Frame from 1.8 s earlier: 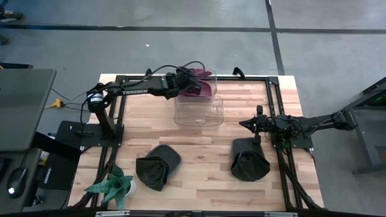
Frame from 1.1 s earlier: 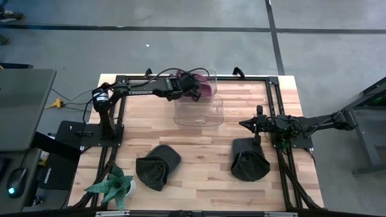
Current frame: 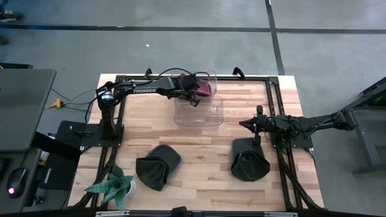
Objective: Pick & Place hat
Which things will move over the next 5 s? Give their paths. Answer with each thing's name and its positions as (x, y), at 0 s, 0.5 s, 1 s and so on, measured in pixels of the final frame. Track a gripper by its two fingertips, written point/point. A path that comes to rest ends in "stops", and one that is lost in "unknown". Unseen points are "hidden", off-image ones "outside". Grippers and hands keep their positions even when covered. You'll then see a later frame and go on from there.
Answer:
robot's left gripper: (190, 93)/(190, 93) (189, 93)/(189, 93) (188, 92)/(190, 94) (189, 82)/(195, 87) (189, 80)/(196, 86) (195, 81)/(201, 87) (204, 87)/(210, 93) (203, 105)/(208, 112) (193, 122)/(198, 130) (179, 135)/(185, 142) (163, 153)/(171, 161)

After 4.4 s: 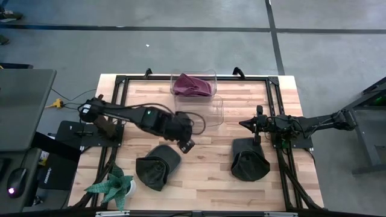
robot's left gripper: (182, 131)/(189, 139) (166, 150)/(173, 157) (165, 167)/(173, 174) (164, 173)/(173, 177) (162, 176)/(171, 179) (162, 179)/(171, 181) (162, 174)/(171, 177) (163, 174)/(169, 176) (167, 176)/(167, 176) (168, 176)/(168, 176) (168, 172)/(168, 172)

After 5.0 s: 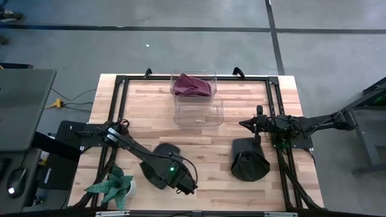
black cap: (160, 165) (169, 160) (179, 155) (193, 140) (193, 116) (179, 121) (189, 119) (198, 113) (197, 104) (195, 104) (203, 107)
robot's left gripper: (168, 172)/(168, 172) (173, 175)/(173, 175) (180, 173)/(180, 173) (185, 157)/(185, 157) (193, 135)/(193, 135) (177, 134)/(177, 134) (185, 136)/(185, 136) (189, 128)/(189, 128) (188, 114)/(188, 114) (188, 114)/(188, 114) (196, 117)/(196, 117)

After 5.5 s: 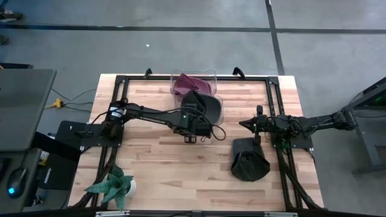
robot's left gripper: (194, 120)/(194, 120) (195, 118)/(196, 121) (196, 114)/(197, 121) (196, 113)/(198, 122) (202, 120)/(204, 129) (213, 140)/(212, 150) (201, 133)/(199, 141) (179, 119)/(177, 125) (167, 120)/(164, 125) (161, 116)/(158, 121) (154, 116)/(148, 121)

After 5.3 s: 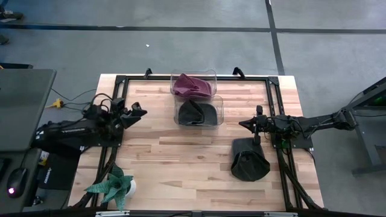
robot's left gripper: (147, 113)/(142, 119) (147, 112)/(142, 116) (149, 113)/(145, 117) (153, 117)/(151, 121) stops
robot's right gripper: (239, 124)/(239, 124) (239, 124)/(239, 124) (239, 124)/(239, 124) (239, 124)/(239, 124) (239, 124)/(239, 124) (241, 120)/(241, 120) (250, 116)/(250, 116) (264, 129)/(265, 128) (269, 146)/(275, 143) (264, 158)/(272, 154) (259, 164)/(271, 158)

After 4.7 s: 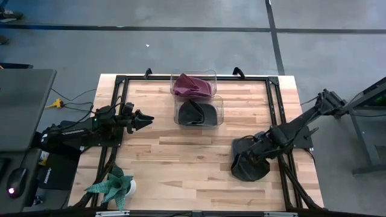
black cap: (250, 160) (250, 160) (250, 160) (250, 160) (250, 160) (250, 160) (250, 160) (249, 160) (239, 158) (229, 156) (213, 137)
robot's right gripper: (262, 161)/(272, 156) (256, 166)/(268, 161) (241, 169)/(252, 165) (253, 162)/(265, 158) (258, 164)/(270, 159) (255, 163)/(266, 158) (255, 161)/(264, 158) (257, 161)/(260, 160) (250, 164)/(250, 164) (236, 159)/(237, 159) (216, 140)/(216, 140)

